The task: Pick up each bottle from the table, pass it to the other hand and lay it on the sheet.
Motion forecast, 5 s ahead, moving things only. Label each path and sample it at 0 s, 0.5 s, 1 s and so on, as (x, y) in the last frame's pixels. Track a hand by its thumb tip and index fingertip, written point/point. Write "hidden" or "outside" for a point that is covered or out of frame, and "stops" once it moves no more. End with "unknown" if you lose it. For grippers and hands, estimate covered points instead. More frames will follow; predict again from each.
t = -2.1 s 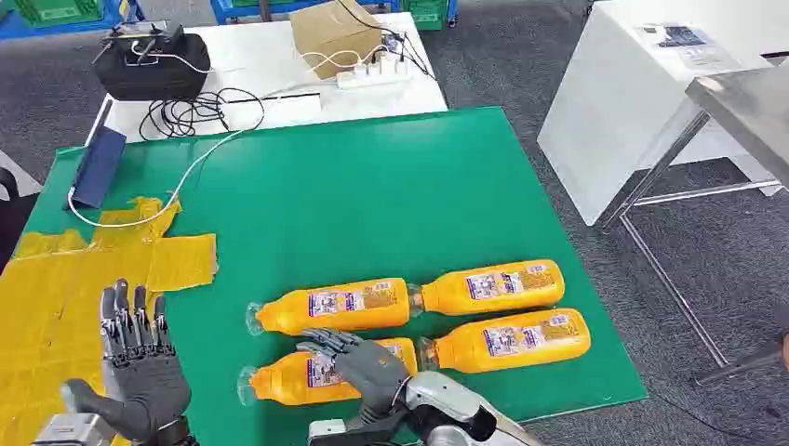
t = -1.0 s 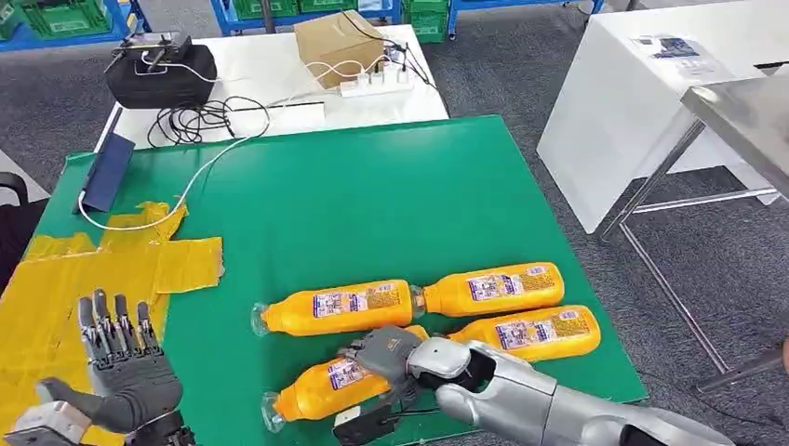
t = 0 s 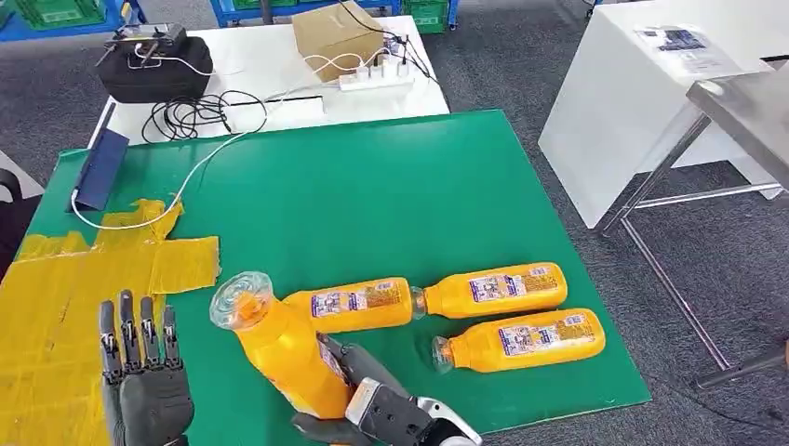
orange detergent bottle: (288, 354) (281, 356) (245, 367) (251, 369) (258, 371) (266, 374) (275, 376) (266, 373) (223, 360) (174, 359) (117, 376)
left robot hand: (138, 400)/(106, 303) (190, 379)/(138, 293) (228, 394)/(175, 291) (233, 387)/(189, 304) (239, 379)/(203, 317) (245, 377)/(209, 324) (246, 373)/(218, 328) (242, 373)/(219, 327) (205, 375)/(181, 326) (179, 370)/(150, 325) (170, 351)/(131, 323)
right robot hand: (295, 420)/(314, 338) (293, 420)/(306, 338) (271, 425)/(268, 339) (274, 422)/(270, 342) (277, 418)/(272, 344) (285, 416)/(279, 348) (294, 416)/(291, 352) (294, 415)/(290, 347) (284, 410)/(274, 319) (290, 387)/(274, 289) (320, 336)/(297, 257)

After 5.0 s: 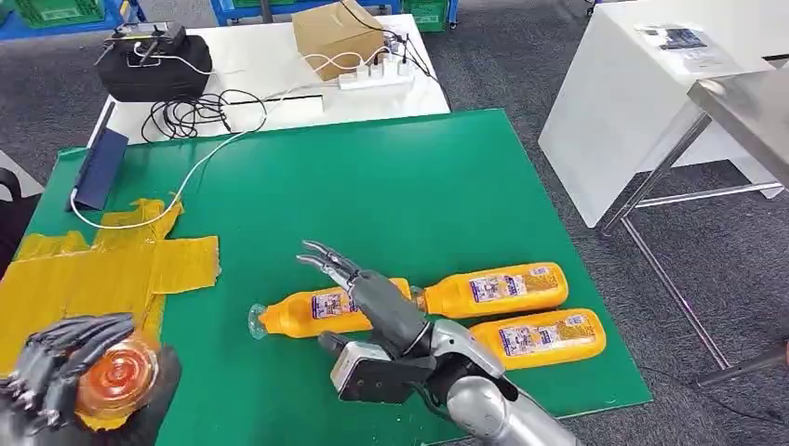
orange detergent bottle: (117, 376) (112, 372) (90, 359) (86, 353) (82, 350) (85, 331) (76, 312) (43, 310) hidden (46, 168) (175, 111)
orange detergent bottle: (334, 308) (334, 308) (334, 308) (334, 308) (335, 309) (325, 300) (303, 267) (286, 237) (252, 258) (167, 327) (165, 333)
left robot hand: (170, 351)/(131, 323) (213, 350)/(209, 318) (199, 350)/(208, 314) (212, 345)/(211, 292) (185, 346)/(195, 261) (84, 325)/(144, 234) (57, 318)/(102, 244) (99, 335)/(85, 254) (153, 337)/(104, 254) (206, 357)/(166, 259) (210, 361)/(175, 283)
right robot hand: (320, 336)/(297, 257) (300, 314)/(277, 231) (298, 309)/(275, 241) (308, 318)/(296, 257) (327, 335)/(326, 278) (329, 331)/(326, 274) (318, 307)/(316, 245) (299, 291)/(312, 222) (273, 317)/(280, 241) (208, 394)/(200, 305) (210, 394)/(197, 308)
human hand on the right: outside outside outside outside outside (38, 301)/(46, 333) (79, 266)/(97, 287) (59, 276)/(79, 296) outside outside (143, 94)/(170, 89)
human hand on the left: outside outside outside outside (20, 205)/(26, 222) (26, 210)/(30, 228) (24, 211)/(26, 230) (23, 202)/(25, 223) (21, 192)/(25, 212) outside (39, 179)/(37, 200)

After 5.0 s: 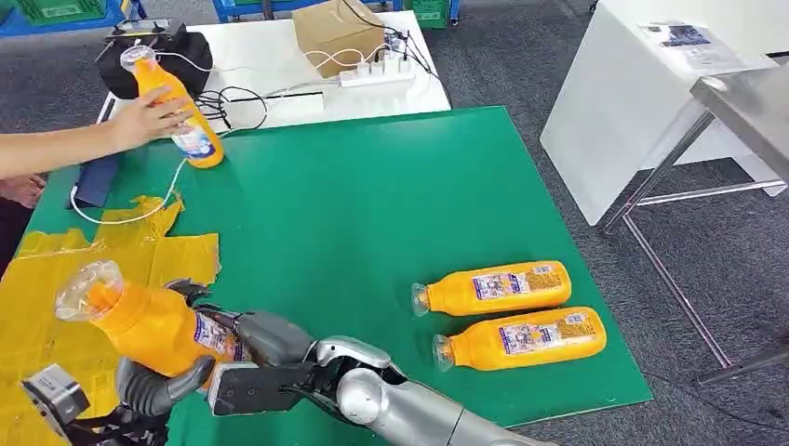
orange detergent bottle: (165, 333) (167, 335) (151, 351) (123, 376) (103, 391) (112, 370) (112, 364) (78, 373) (2, 388) hidden hidden
orange detergent bottle: (523, 341) (523, 341) (523, 341) (523, 341) (523, 341) (523, 341) (523, 341) (528, 342) (540, 344) (538, 337) (501, 329)
white charging cable: (180, 166) (168, 155) (168, 155) (168, 155) (169, 155) (171, 155) (171, 155) (171, 155) (171, 155) (168, 161) (165, 163)
left robot hand: (210, 361)/(175, 283) (211, 362)/(177, 288) (192, 376)/(168, 304) (159, 400)/(150, 330) (139, 413)/(135, 344) (161, 394)/(136, 325) (159, 390)/(136, 326) (145, 384)/(125, 323) (142, 381)/(125, 322) (154, 361)/(137, 305) (135, 345)/(141, 285)
right robot hand: (210, 394)/(197, 308) (210, 398)/(190, 301) (260, 377)/(242, 281) (340, 340)/(324, 247) (420, 319)/(399, 232) (480, 351)/(442, 280) (506, 365)/(477, 300) (525, 373)/(500, 313) (545, 375)/(524, 323) (537, 368)/(534, 314) (501, 366)/(507, 306)
human hand on the right: (143, 94)/(170, 89) (58, 100)/(84, 90) outside outside outside outside (20, 324)/(21, 343) (47, 354)/(37, 384) outside outside outside
human hand on the left: (39, 179)/(37, 200) (39, 177)/(41, 197) (43, 175)/(42, 194) (48, 171)/(45, 190) (53, 167)/(49, 186) (58, 166)/(54, 185) (58, 165)/(54, 184) (56, 165)/(53, 184) (55, 165)/(52, 185) (50, 174)/(46, 194) (38, 175)/(36, 193)

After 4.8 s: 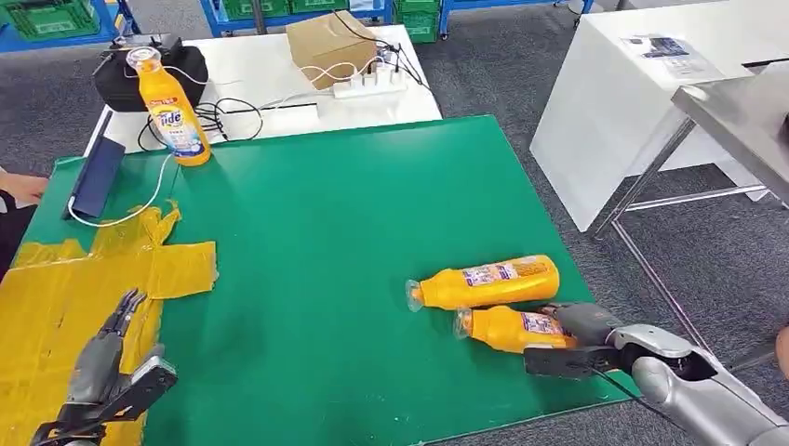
orange detergent bottle: (169, 110) (170, 103) (171, 100) (171, 100) (171, 100) (171, 100) (171, 100) (171, 100) (171, 100) (177, 100) (181, 100)
orange detergent bottle: hidden (91, 129) (168, 123) (167, 122) (166, 122) (166, 122) (166, 122) (166, 122) (166, 122) (173, 122) (178, 122)
orange detergent bottle: (538, 333) (446, 323) (370, 250) (266, 269) (215, 282) (200, 292) (168, 313) (125, 341) (81, 369) (66, 373) (85, 345)
left robot hand: (162, 349)/(144, 294) (95, 339)/(137, 271) (164, 339)/(165, 251) (206, 314)/(188, 221) (221, 308)/(194, 220) (217, 314)/(187, 241) (193, 333)/(169, 267) (156, 359)/(142, 298) (119, 386)/(114, 329) (109, 389)/(112, 331) (142, 378)/(136, 313)
right robot hand: (533, 365)/(540, 309) (454, 368)/(459, 302) (382, 303)/(390, 233) (292, 321)/(291, 247) (249, 336)/(244, 259) (236, 349)/(232, 270) (268, 343)/(258, 264) (329, 323)/(310, 246) (391, 302)/(361, 228) (435, 298)/(403, 226) (471, 311)/(448, 244)
human hand on the right: outside (71, 133)/(110, 129) (143, 127)/(192, 128) outside outside outside outside outside outside outside outside
human hand on the left: (47, 180)/(42, 200) (25, 168)/(27, 182) (22, 163)/(27, 177) (40, 168)/(37, 185) (46, 170)/(40, 189) (46, 171)/(40, 190) (46, 171)/(40, 191) (47, 171)/(41, 190) (48, 170)/(42, 190) (55, 169)/(49, 188) (60, 168)/(54, 187)

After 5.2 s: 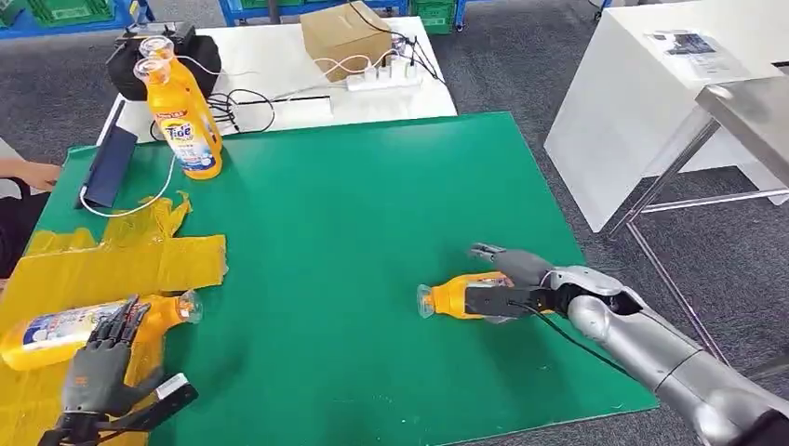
orange detergent bottle: (96, 330) (94, 338) (41, 359) hidden hidden hidden (168, 144) stops
orange detergent bottle: (498, 292) (501, 296) (496, 293) (419, 265) (342, 266) (288, 290) (234, 314) (213, 325) (202, 316) (146, 330) (92, 360)
left robot hand: (162, 373)/(148, 306) (180, 372)/(164, 304) (203, 352)/(179, 283) (191, 343)/(161, 264) (190, 345)/(164, 257) (211, 348)/(188, 259) (232, 350)/(212, 261) (241, 353)/(220, 268) (237, 341)/(182, 282) (180, 352)/(135, 298) (117, 381)/(117, 314)
right robot hand: (486, 318)/(470, 253) (496, 325)/(499, 266) (511, 330)/(509, 273) (430, 317)/(446, 259) (350, 325)/(375, 263) (302, 351)/(321, 282) (255, 377)/(268, 300) (235, 388)/(248, 309) (248, 382)/(245, 297) (282, 344)/(266, 263) (319, 295)/(295, 229)
human hand on the right: outside (44, 308)/(33, 340) outside outside outside outside (148, 165)/(191, 159) (143, 170)/(181, 172) outside outside outside
human hand on the left: (60, 168)/(54, 187) (60, 166)/(54, 186) (50, 173)/(44, 193) (46, 173)/(39, 193) (48, 170)/(42, 189) (49, 169)/(43, 188) (49, 169)/(43, 188) (49, 168)/(43, 187) (49, 168)/(43, 187) (48, 170)/(41, 190) (46, 172)/(38, 193)

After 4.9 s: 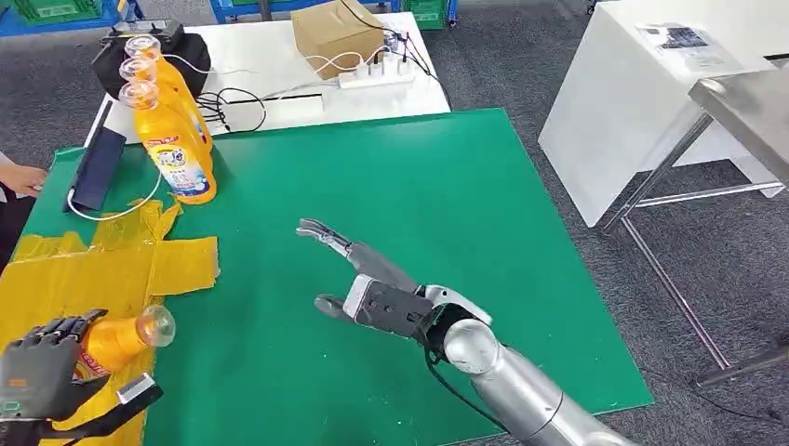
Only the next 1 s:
orange detergent bottle: (81, 359) (136, 366) (185, 299)
left robot hand: (107, 377)/(105, 312) (155, 399)/(168, 322) (178, 388)/(175, 314)
right robot hand: (316, 301)/(296, 230) (332, 274)/(293, 224) (332, 275)/(296, 223)

